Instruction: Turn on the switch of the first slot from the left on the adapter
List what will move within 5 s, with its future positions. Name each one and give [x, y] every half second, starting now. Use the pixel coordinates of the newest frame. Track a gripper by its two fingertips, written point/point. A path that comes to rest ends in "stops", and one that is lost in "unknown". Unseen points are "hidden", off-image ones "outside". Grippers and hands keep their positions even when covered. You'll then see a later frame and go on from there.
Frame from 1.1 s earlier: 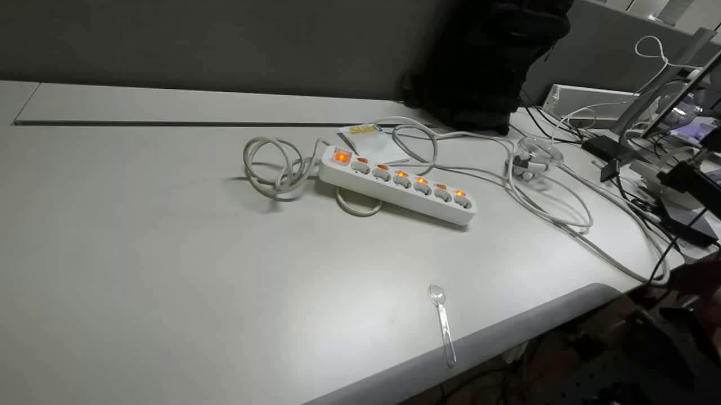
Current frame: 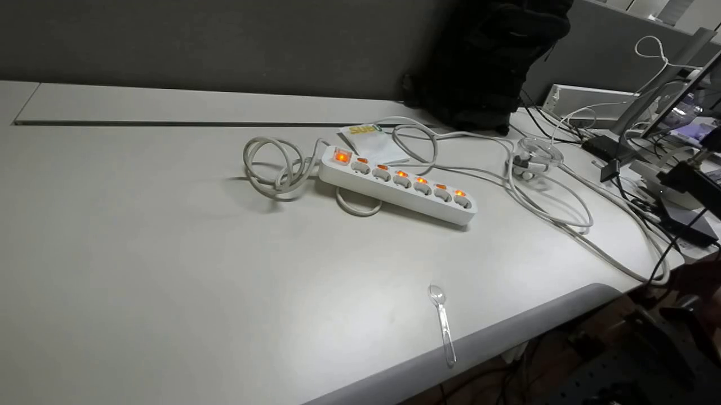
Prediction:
black two-finger robot gripper: outside outside outside [423, 59]/[478, 70] [408, 62]/[458, 73] [403, 78]/[437, 86] [412, 118]/[418, 120] [408, 138]/[413, 139] [395, 145]/[400, 146] [393, 141]/[397, 142] [387, 143]/[391, 145]

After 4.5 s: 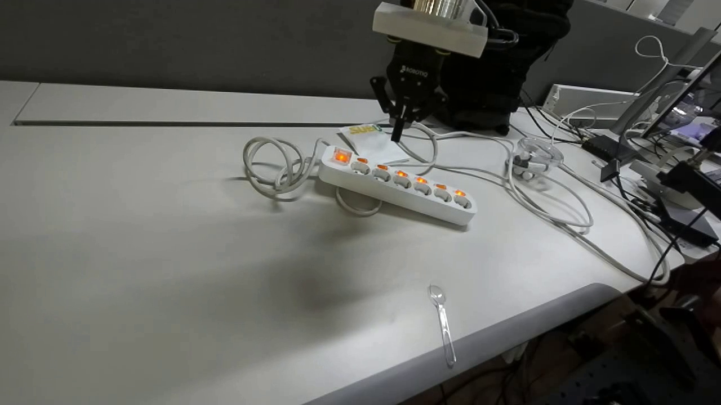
black two-finger robot gripper: [393, 141]/[398, 142] [387, 143]/[392, 145] [381, 145]/[385, 147] [375, 154]/[380, 155] [377, 156]/[382, 159] [377, 156]/[382, 158] [373, 156]/[378, 158] [369, 158]/[373, 159] stops

